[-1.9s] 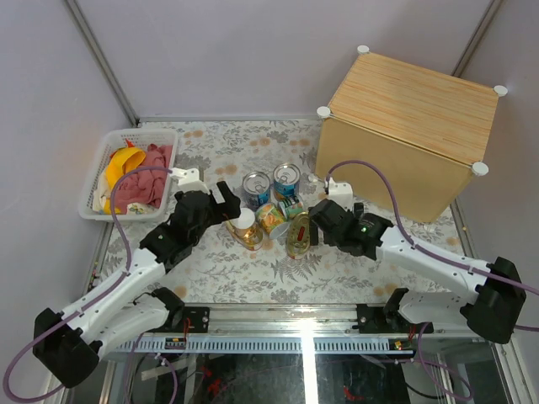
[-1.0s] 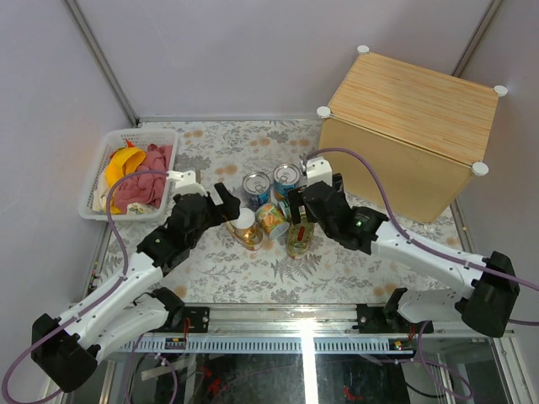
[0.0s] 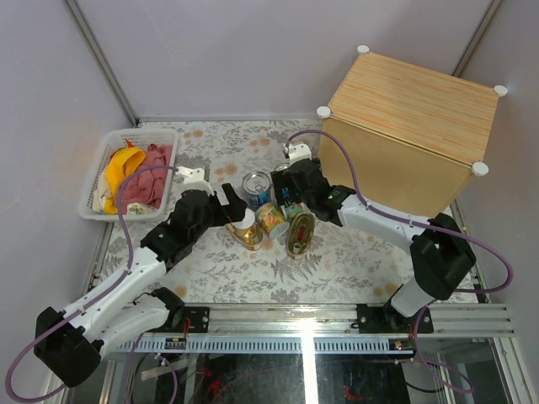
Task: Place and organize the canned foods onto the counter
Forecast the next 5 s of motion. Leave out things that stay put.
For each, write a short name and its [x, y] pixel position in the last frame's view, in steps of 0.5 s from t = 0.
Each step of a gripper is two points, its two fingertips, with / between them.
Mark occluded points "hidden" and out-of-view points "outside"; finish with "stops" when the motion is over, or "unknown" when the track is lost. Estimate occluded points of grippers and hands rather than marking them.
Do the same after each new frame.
blue soup can: [286, 182] [286, 182] [286, 182] [286, 182] [286, 182] [286, 182] [286, 184] [284, 169] [282, 154] hidden hidden
robot's right gripper: [279, 191]/[306, 182] [280, 190]/[306, 181] [277, 187]/[302, 177] [275, 184]/[299, 174] [274, 183]/[296, 173] [276, 185]/[298, 175] [273, 186]/[296, 174] [272, 173]/[296, 159] [270, 141]/[298, 125] [296, 83]/[333, 69] [361, 68]/[399, 64]

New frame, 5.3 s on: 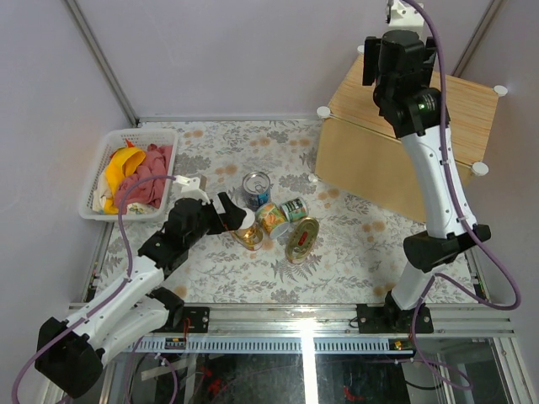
blue soup can: hidden hidden [431, 98] [438, 97] [446, 95] hidden hidden hidden hidden hidden hidden
robot's left gripper: [219, 216]/[245, 212] [221, 217]/[247, 214] [223, 217]/[248, 213] [225, 215]/[249, 211] [225, 217]/[250, 213] [225, 210]/[250, 206] [227, 207]/[252, 203] stops
robot's right gripper: [381, 66]/[419, 66] [410, 82]/[445, 90] [420, 88]/[453, 98] [425, 85]/[457, 96] [443, 81]/[474, 93] [463, 74]/[495, 87] [477, 69]/[508, 83] [478, 68]/[509, 83] [476, 68]/[508, 84] [471, 76]/[502, 92] [468, 83]/[500, 100]

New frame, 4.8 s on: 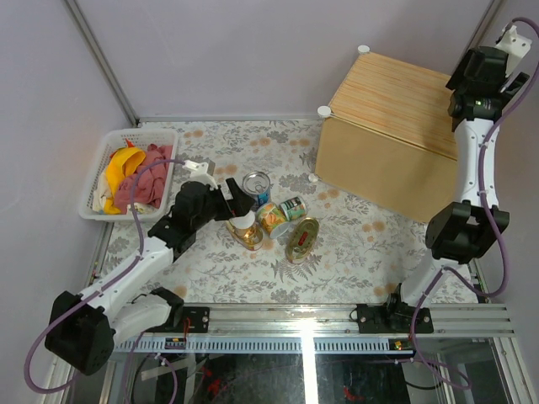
robot's left gripper: [229, 203]/[253, 199] [226, 207]/[249, 202] [222, 210]/[244, 203] [215, 213]/[237, 205] [211, 216]/[232, 206] [211, 217]/[232, 206] [213, 214]/[235, 205] stops
robot's right gripper: [468, 81]/[499, 97] [461, 84]/[495, 101] [392, 96]/[430, 105] [285, 149]/[316, 136] [266, 195]/[290, 179] [258, 201]/[280, 185] [254, 206]/[274, 190] [249, 201]/[270, 185] [244, 193]/[265, 178] [241, 191]/[261, 175] [240, 189]/[260, 174]

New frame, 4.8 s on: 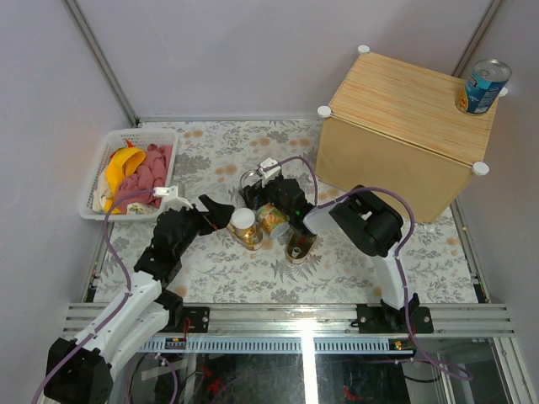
blue soup can: [254, 189] [254, 189] [253, 187] [250, 175] [251, 155] [252, 137] [259, 122] [284, 98] hidden hidden hidden
robot's left gripper: [211, 212]/[233, 206] [211, 211]/[233, 205] [210, 212]/[231, 205] [209, 211]/[230, 202] [211, 203]/[231, 192] [211, 203]/[231, 192] [210, 204]/[228, 192] [210, 206]/[229, 193] stops
robot's right gripper: [240, 190]/[260, 175] [241, 188]/[260, 174] [240, 187]/[259, 172] [237, 176]/[257, 161] [231, 148]/[254, 132] [234, 135]/[259, 118] [238, 120]/[266, 101] [260, 85]/[294, 69] [334, 52]/[374, 46] [402, 49]/[443, 53] [436, 77]/[474, 86]

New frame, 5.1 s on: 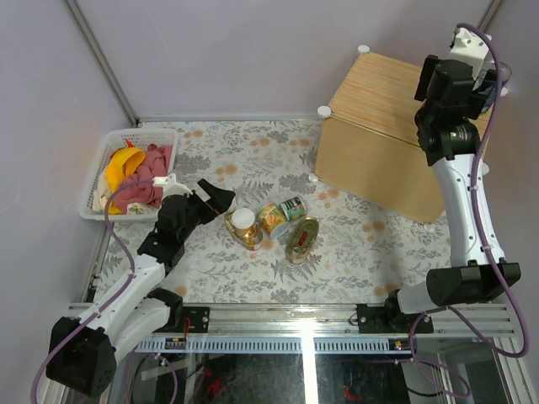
robot's right gripper: [440, 83]/[478, 92] [452, 95]/[490, 107] [463, 100]/[499, 115] [466, 107]/[500, 123] [467, 105]/[500, 122] [466, 102]/[498, 119] [464, 101]/[497, 117] [461, 100]/[495, 117] [462, 101]/[496, 118] [467, 94]/[502, 112] [480, 78]/[518, 98]

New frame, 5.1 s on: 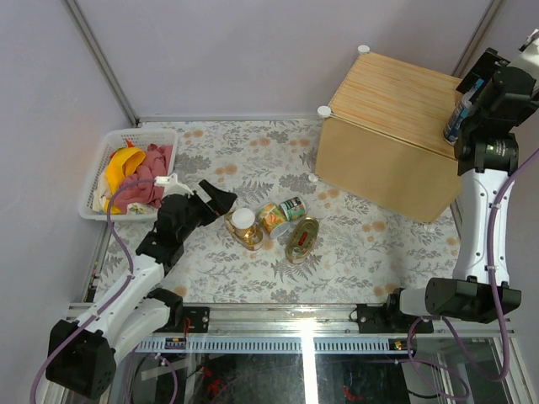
robot's left gripper: [215, 206]/[235, 195] [215, 207]/[234, 195] [215, 210]/[233, 198] [214, 213]/[231, 200] [215, 214]/[232, 201] [215, 217]/[231, 203] [209, 216]/[222, 197] [206, 215]/[218, 195] [206, 217]/[217, 195] stops
robot's right gripper: [485, 73]/[523, 93] [446, 57]/[488, 69] [321, 109]/[354, 102] [278, 187]/[303, 174] [286, 215]/[310, 206] [255, 236]/[274, 215] [246, 230]/[265, 209] [241, 227]/[261, 206] [239, 228]/[258, 206] [237, 231]/[256, 210] [233, 230]/[251, 209]

